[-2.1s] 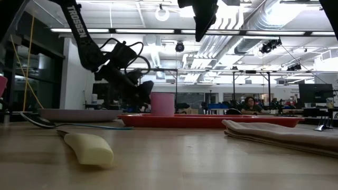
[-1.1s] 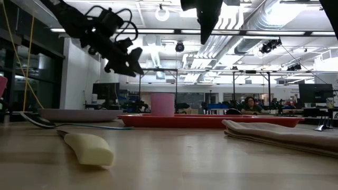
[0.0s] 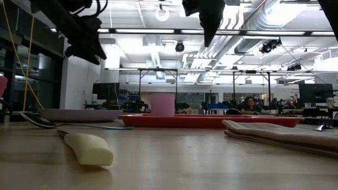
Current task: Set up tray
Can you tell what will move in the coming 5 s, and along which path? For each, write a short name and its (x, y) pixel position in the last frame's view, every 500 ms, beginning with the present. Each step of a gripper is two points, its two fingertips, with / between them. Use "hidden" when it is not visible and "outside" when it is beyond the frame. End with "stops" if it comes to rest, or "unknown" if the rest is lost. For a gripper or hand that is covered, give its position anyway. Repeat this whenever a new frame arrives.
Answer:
robot's left gripper: (99, 64)/(106, 58) (85, 69)/(92, 63) (85, 69)/(90, 62) (84, 69)/(90, 61) (84, 69)/(90, 61) (86, 70)/(90, 61) (81, 87)/(83, 82) (80, 100)/(82, 99) (82, 106)/(84, 107) (82, 106)/(85, 107) (79, 113)/(81, 116)
robot's right gripper: (208, 46)/(208, 46) (214, 32)/(215, 33) (225, 13)/(225, 14) (231, 5)/(232, 6) (237, 18)/(238, 19) (247, 29)/(248, 30) (244, 34)/(245, 36) (252, 30)/(253, 32) (257, 29)/(258, 30) stops

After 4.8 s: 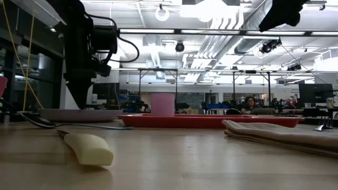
pale purple plate: (80, 115) (80, 115) (80, 115) (80, 114) (81, 114) (81, 113) (82, 105) (80, 96) (95, 76) (115, 68) (135, 59)
robot's left gripper: (82, 107)/(84, 109) (80, 118)/(82, 122) (79, 121)/(80, 125) (78, 121)/(80, 125) (81, 122)/(82, 123) (86, 116)/(87, 117) (94, 103)/(94, 103) (92, 95)/(92, 95) (106, 73)/(106, 73) (120, 55)/(120, 55) (143, 51)/(143, 51)
robot's right gripper: (258, 29)/(258, 31) (267, 29)/(268, 30) (277, 21)/(278, 23) (275, 40)/(276, 42) (274, 42)/(275, 44) (274, 42)/(275, 44) (275, 43)/(276, 45) (276, 44)/(277, 46) (277, 46)/(278, 48) (287, 34)/(288, 37) (286, 42)/(287, 46)

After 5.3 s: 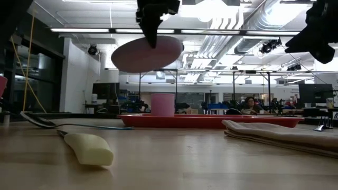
pale purple plate: (147, 54) (165, 53) (184, 50) (204, 49) (216, 57) (220, 70) (218, 82) (215, 94) (208, 101) (204, 106) (202, 107)
pink cup: (163, 107) (163, 107) (163, 107) (163, 107) (163, 107) (163, 107) (163, 107) (163, 107) (159, 107) (155, 107) (154, 107)
robot's left gripper: (153, 48)/(154, 48) (167, 48)/(167, 48) (190, 39)/(190, 39) (212, 25)/(213, 25) (222, 43)/(223, 42) (230, 59)/(231, 59) (223, 85)/(223, 85) (219, 89)/(220, 89) (213, 97)/(213, 97) (207, 108)/(207, 109) (203, 110)/(203, 110)

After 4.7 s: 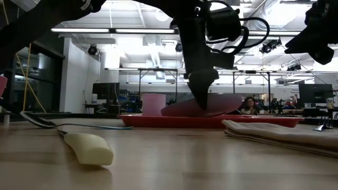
pale purple plate: (202, 107) (202, 108) (201, 109) (201, 111) (201, 113) (201, 114) (203, 114) stops
robot's left gripper: (204, 109)/(205, 109) (200, 113)/(200, 113) (202, 116)/(202, 116) (204, 118)/(204, 118) (202, 124)/(202, 124) (203, 125)/(204, 127) (203, 122)/(204, 126) (211, 106)/(214, 110) (203, 89)/(206, 92) (166, 70)/(168, 70) (161, 32)/(170, 18)

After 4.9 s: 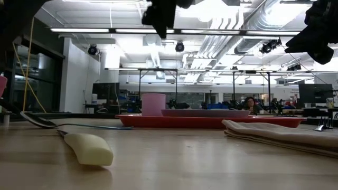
reddish pink bowl: (2, 87) (2, 87) (2, 87) (2, 87) (2, 87) (2, 87) (2, 87) (2, 87) (2, 87) (2, 87) (14, 59)
robot's left gripper: (163, 40)/(170, 29) (150, 3)/outside outside outside outside outside outside outside outside outside outside

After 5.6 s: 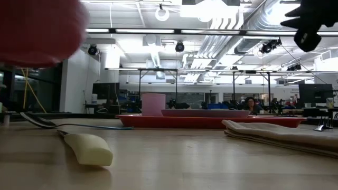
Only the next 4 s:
reddish pink bowl: (29, 25) (98, 47) (130, 55) (160, 51) (174, 49) (181, 60) (189, 60) (194, 59) (195, 61)
robot's left gripper: outside (103, 34)/(103, 34) (126, 47)/(126, 47) (140, 46)/(139, 47) (151, 46)/(150, 46) (158, 56)/(158, 56) (166, 58)/(165, 58) (170, 58)/(170, 58) (173, 59)/(173, 59)
robot's right gripper: (281, 18)/(279, 23) (261, 28)/(260, 33) (230, 29)/(230, 34) (196, 26)/(197, 30) (194, 37)/(196, 41) (204, 43)/(206, 47) (209, 44)/(210, 48) (210, 44)/(211, 48) (210, 54)/(213, 58)

